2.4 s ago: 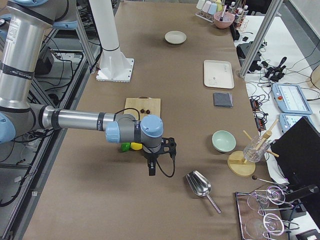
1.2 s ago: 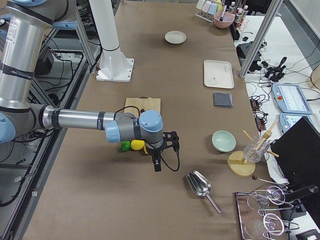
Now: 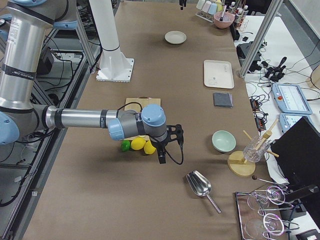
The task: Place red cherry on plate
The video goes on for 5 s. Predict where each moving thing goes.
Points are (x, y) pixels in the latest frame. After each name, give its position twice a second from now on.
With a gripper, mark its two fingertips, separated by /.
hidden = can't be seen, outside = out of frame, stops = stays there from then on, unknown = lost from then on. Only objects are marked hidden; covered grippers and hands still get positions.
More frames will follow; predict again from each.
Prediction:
cream round plate: (175, 37) (175, 38) (175, 38) (174, 38) (176, 39) (178, 47) (176, 58) (173, 66) (170, 73) stops
robot's left gripper: (183, 8)/(180, 11) (180, 22)/(176, 25) (177, 30)/(174, 33) (175, 34)/(175, 34) (177, 34)/(177, 34) (178, 42)/(178, 42) (174, 58)/(174, 58) (171, 64)/(170, 64) (177, 55)/(177, 57) (188, 22)/(187, 25) outside
robot's right gripper: (162, 144)/(164, 161) (162, 144)/(164, 160) (162, 144)/(164, 161) (162, 144)/(164, 161) (162, 144)/(164, 161) (162, 144)/(164, 161) (162, 144)/(164, 161) (162, 144)/(164, 161) (165, 140)/(168, 157) (171, 123)/(172, 138) (172, 106)/(172, 120)

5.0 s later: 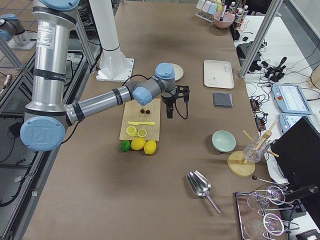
dark red cherry pair: (145, 111) (145, 111) (145, 111) (145, 111) (145, 111) (145, 111) (145, 110) (147, 104) (149, 99) (155, 91) (161, 83)
robot's right gripper: (171, 105)/(171, 118) (163, 100)/(162, 111) (156, 100)/(153, 110) (153, 106)/(150, 114) (151, 109)/(148, 116) (149, 110)/(145, 116) (150, 112)/(148, 115) (150, 111)/(149, 114) (153, 103)/(152, 105) (162, 79)/(161, 81) (170, 67)/(169, 69)

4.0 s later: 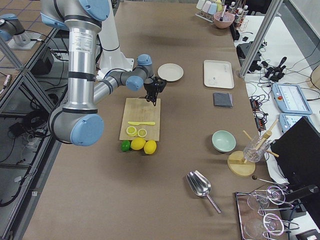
dark red cherry pair: (149, 98) (155, 91) (162, 83) (167, 76) hidden hidden hidden (166, 77) stops
robot's left gripper: outside outside outside outside outside outside outside/(180, 3) stops
robot's right gripper: (154, 101)/(152, 104) (163, 78)/(162, 80) (171, 66)/(169, 68) (174, 62)/(170, 67) (178, 67)/(173, 75) (185, 84)/(183, 93) (185, 107)/(186, 119) (167, 146)/(168, 162) (157, 163)/(156, 180) stops

